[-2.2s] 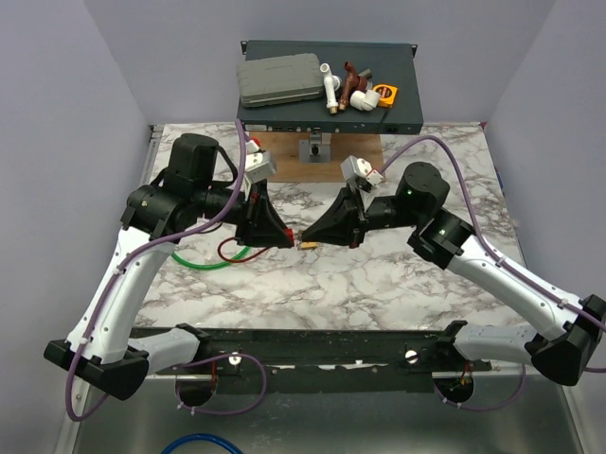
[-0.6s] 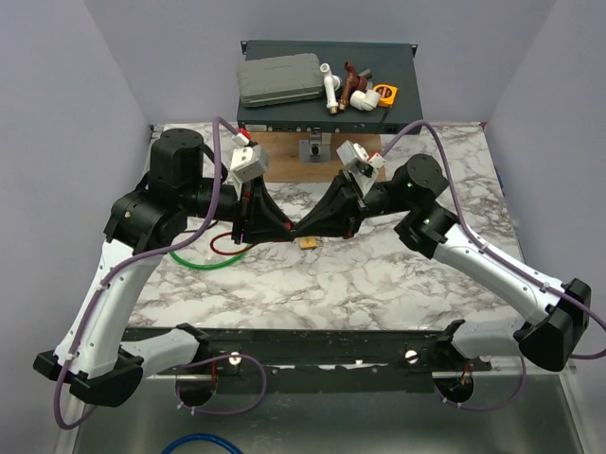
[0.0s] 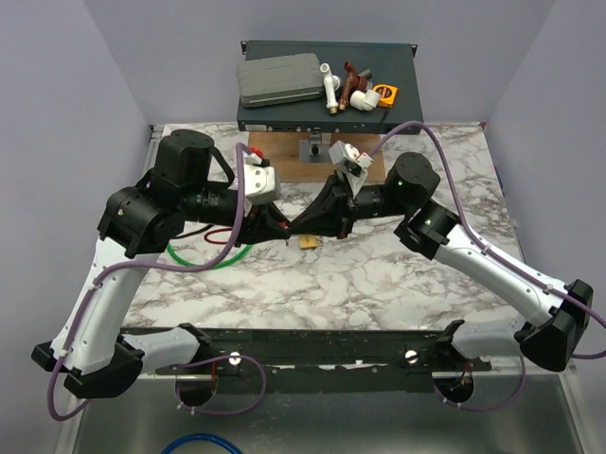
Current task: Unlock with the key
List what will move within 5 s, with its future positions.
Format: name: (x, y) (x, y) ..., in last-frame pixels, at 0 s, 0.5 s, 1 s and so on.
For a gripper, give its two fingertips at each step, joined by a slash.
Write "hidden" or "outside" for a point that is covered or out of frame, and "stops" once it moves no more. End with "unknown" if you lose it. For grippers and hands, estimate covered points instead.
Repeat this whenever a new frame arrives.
red cable padlock: (245, 232) hidden (260, 227) (269, 215) (272, 213) (271, 211) (274, 210) (275, 214) (275, 218) (262, 214) (252, 228)
small silver keys: (288, 236) hidden (294, 226) (313, 201) (317, 198) (314, 192) (313, 196) (309, 201) (306, 205) (296, 206) (287, 235)
robot's left gripper: (293, 227)/(293, 234) (284, 222)/(284, 230) (294, 219)/(295, 227) (312, 191)/(313, 199) (316, 191)/(316, 199) (315, 186)/(316, 194) (303, 189)/(306, 206) (299, 196)/(301, 209) (298, 201)/(299, 211) (292, 204)/(293, 208) (278, 222)/(278, 226)
robot's right gripper: (286, 228)/(286, 227) (281, 225)/(281, 219) (313, 243)/(318, 201) (300, 242)/(297, 200) (295, 227)/(289, 195) (279, 212)/(277, 203) (279, 210)/(279, 209) (278, 215)/(278, 214) (276, 217)/(276, 217) (279, 224)/(279, 205) (310, 220)/(325, 178)

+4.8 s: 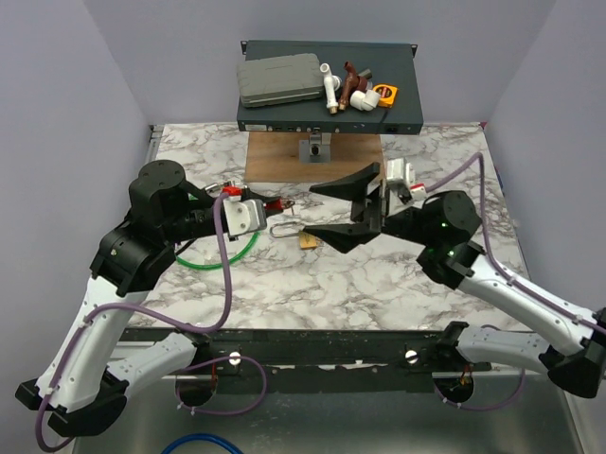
red cable padlock: (254, 211) (250, 241) (253, 232) (256, 230) (260, 232) (260, 233) (260, 233) (255, 222) (251, 211) hidden hidden
small silver keys: (290, 205) (285, 260) (289, 245) (294, 241) (294, 238) hidden hidden hidden (294, 212) hidden hidden
robot's left gripper: (283, 202)/(283, 206) (269, 256)/(268, 259) (277, 236)/(276, 239) (284, 236)/(284, 240) (286, 235)/(285, 239) (286, 235)/(285, 239) (286, 235)/(286, 239) (285, 226)/(284, 230) (287, 215)/(287, 217) (295, 218)/(295, 219) (294, 213)/(294, 213)
robot's right gripper: (304, 224)/(310, 187) (299, 226)/(313, 189) (299, 222)/(304, 207) (292, 236)/(295, 221) (291, 240)/(294, 226) (289, 237)/(291, 227) (290, 233)/(290, 232) (287, 223)/(287, 223) (288, 211)/(288, 211) (289, 203)/(289, 202) (292, 208)/(292, 206)

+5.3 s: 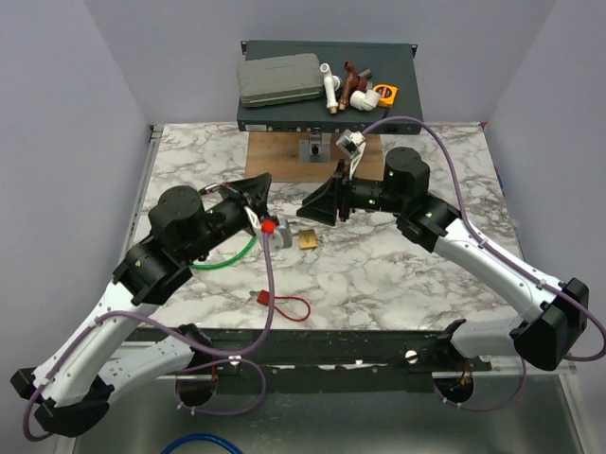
red cable padlock: (282, 305) (282, 305) (282, 305) (282, 305) (282, 305) (283, 303) (281, 294) (282, 272) (277, 228) (273, 212) (267, 210)
small silver keys: (253, 295) (253, 295) (253, 295) (253, 295) (253, 295) (252, 295) (252, 284) (265, 249) (273, 198) (272, 181) (273, 177)
robot's left gripper: (273, 177)/(273, 179) (236, 208)/(249, 226) (233, 219)/(247, 229) (230, 215)/(246, 227) (226, 208)/(243, 221) (222, 210)/(240, 223) (218, 207)/(237, 221) (226, 206)/(243, 219) (244, 220)/(259, 227) (256, 209)/(272, 217) (266, 207)/(267, 207)
robot's right gripper: (297, 211)/(302, 202) (296, 280)/(303, 261) (295, 288)/(299, 268) (290, 293)/(293, 273) (287, 291)/(291, 271) (283, 301)/(286, 282) (278, 284)/(278, 284) (284, 265)/(284, 265) (283, 222)/(284, 222) (278, 204)/(278, 204) (275, 204)/(276, 203)

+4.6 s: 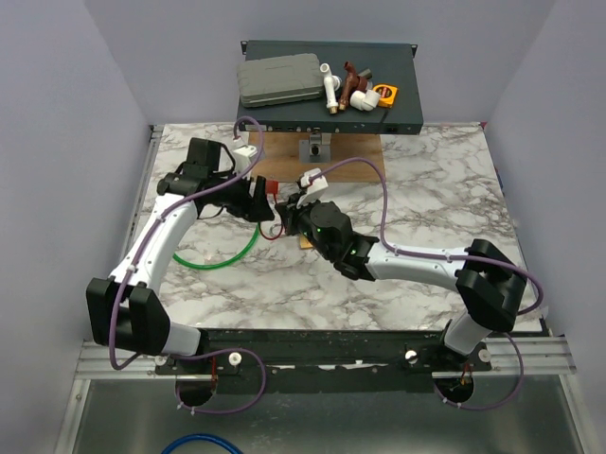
red cable padlock: (272, 209) (264, 212) (256, 224) (260, 241) (263, 242) (268, 243) (268, 242) hidden hidden hidden hidden
robot's left gripper: (259, 208)/(273, 215) (263, 206)/(263, 206) (261, 224)/(261, 226) (264, 236)/(264, 238) (268, 238)/(268, 239) (270, 239)/(270, 240) (269, 236)/(269, 237) (267, 227)/(267, 228) (267, 228)/(267, 237) (269, 211)/(271, 226) (281, 214)/(281, 223)
robot's right gripper: (277, 204)/(277, 204) (273, 203)/(279, 201) (311, 173)/(323, 159) (302, 200)/(306, 181) (305, 231)/(301, 205) (284, 246)/(283, 221) (283, 232)/(284, 228) (290, 223)/(291, 220) (296, 218)/(297, 215) stops

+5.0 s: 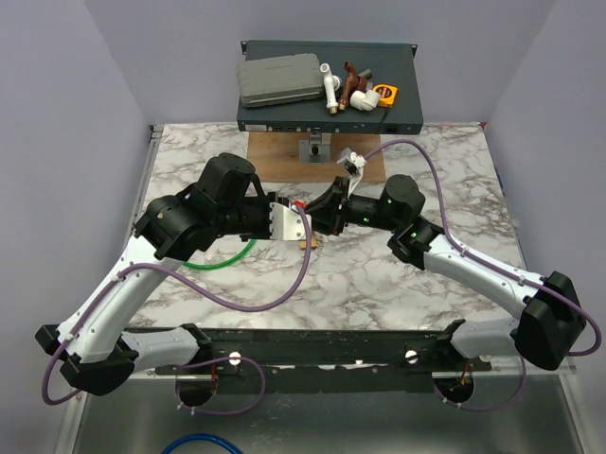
red cable padlock: hidden hidden hidden hidden (298, 217) (300, 232) (302, 254) (303, 268) stops
robot's left gripper: (281, 214)/(281, 223) (284, 215)/(284, 219) (286, 214)/(286, 219) (286, 217)/(286, 218) (274, 214)/(277, 227) (199, 173)/(229, 201) (212, 209)/(239, 227) (214, 218)/(240, 235) (200, 207)/(231, 217) (207, 217)/(237, 224) (203, 202)/(235, 210)
robot's right gripper: (293, 216)/(294, 213) (293, 217)/(294, 214) (293, 218)/(294, 215) (298, 210)/(299, 207) (311, 198)/(314, 195) (318, 231)/(320, 229) (317, 242)/(323, 238) (318, 254)/(334, 248) (385, 194)/(416, 201) (417, 194)/(448, 207) (417, 205)/(449, 215)

